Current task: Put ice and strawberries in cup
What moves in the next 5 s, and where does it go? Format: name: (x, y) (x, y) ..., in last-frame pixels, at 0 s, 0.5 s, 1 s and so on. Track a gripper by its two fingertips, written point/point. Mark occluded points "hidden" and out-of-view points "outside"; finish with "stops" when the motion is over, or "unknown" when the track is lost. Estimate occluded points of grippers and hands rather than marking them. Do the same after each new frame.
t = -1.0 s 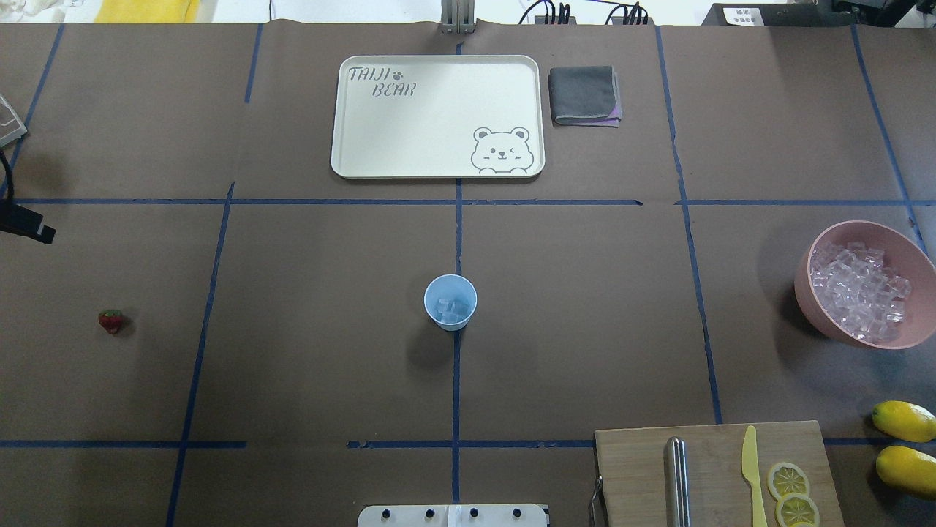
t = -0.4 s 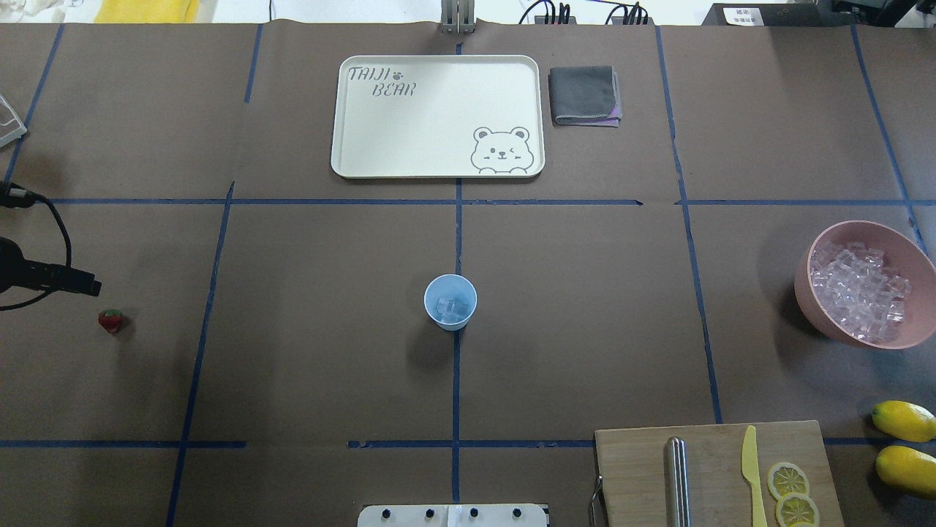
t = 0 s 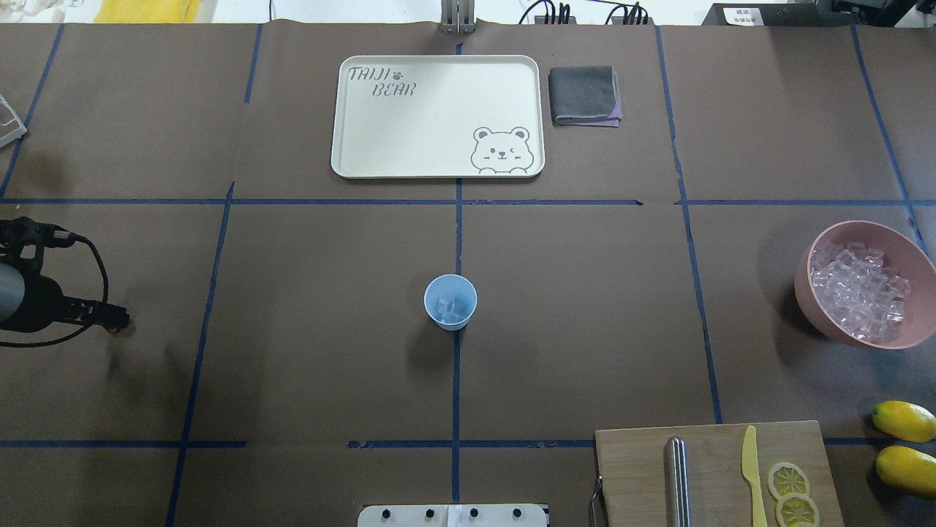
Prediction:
red strawberry: (111, 321) hidden hidden hidden hidden hidden hidden (287, 278) (326, 281) (400, 287) (452, 299)
robot's left gripper: (66, 314)/(121, 319) (72, 323)/(127, 329) (73, 325)/(127, 330) (89, 322)/(133, 327) (107, 320)/(127, 323) (111, 319)/(129, 321) (136, 313)/(157, 315) (222, 278)/(247, 279) (346, 279)/(371, 278) (425, 290)/(447, 288) (439, 293)/(462, 292)

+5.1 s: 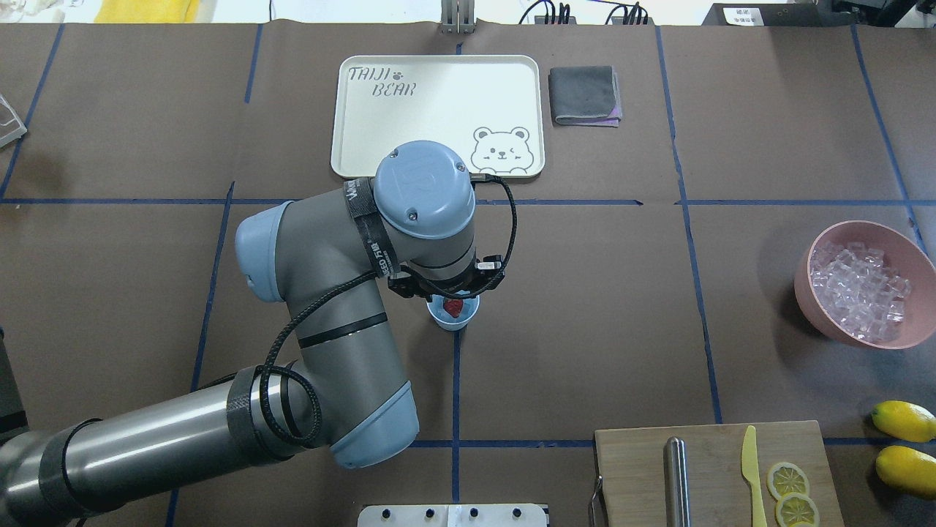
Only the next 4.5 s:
robot's left gripper: (436, 294)/(465, 291) (417, 292)/(479, 287) (332, 261)/(394, 266) (147, 195)/(206, 213) outside outside outside stops

